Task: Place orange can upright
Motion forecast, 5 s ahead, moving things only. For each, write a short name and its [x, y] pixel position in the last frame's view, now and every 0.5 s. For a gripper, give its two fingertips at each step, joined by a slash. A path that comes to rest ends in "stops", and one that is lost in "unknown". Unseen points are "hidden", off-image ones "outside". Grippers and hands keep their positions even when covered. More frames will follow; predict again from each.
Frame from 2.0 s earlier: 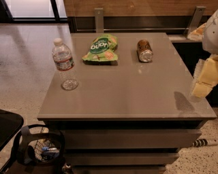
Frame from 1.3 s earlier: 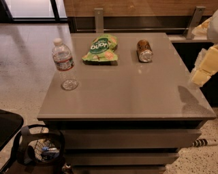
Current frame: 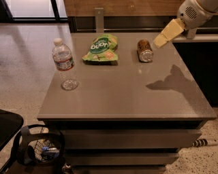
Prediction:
robot gripper: [153, 48]/[184, 30] [149, 44]/[184, 34] [147, 43]/[184, 33] [143, 41]/[180, 32] [136, 38]/[173, 31] [131, 39]/[168, 32] [127, 42]/[164, 35] [127, 46]/[163, 37] [127, 49]/[163, 38] [126, 50]/[163, 39] [126, 52]/[162, 41]

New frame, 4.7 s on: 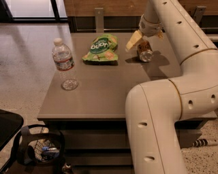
orange can: [145, 51] [145, 51] [145, 51] [145, 51] [145, 51] [145, 51] [144, 51] [143, 51] [142, 50] [142, 50] [146, 46]
robot gripper: [126, 51]/[162, 40] [125, 52]/[162, 41] [125, 53]/[162, 43] [125, 54]/[162, 44] [124, 55]/[161, 47] [124, 56]/[158, 49] [128, 56]/[153, 50] [132, 56]/[150, 50] [133, 56]/[150, 50] [132, 56]/[150, 50] [136, 51]/[154, 45]

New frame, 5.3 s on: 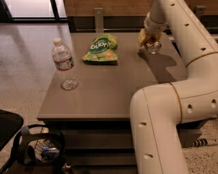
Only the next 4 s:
orange can: [150, 42] [159, 36] [167, 31] [172, 30] [171, 38] [171, 39] [171, 39] [173, 38] [175, 38]
robot gripper: [141, 46]/[158, 41] [149, 40]/[166, 35] [157, 34]/[173, 29] [161, 33]/[177, 27] [160, 41]/[176, 35] [160, 43]/[176, 36] [160, 43]/[176, 37] [162, 42]/[177, 35] [163, 41]/[178, 34]

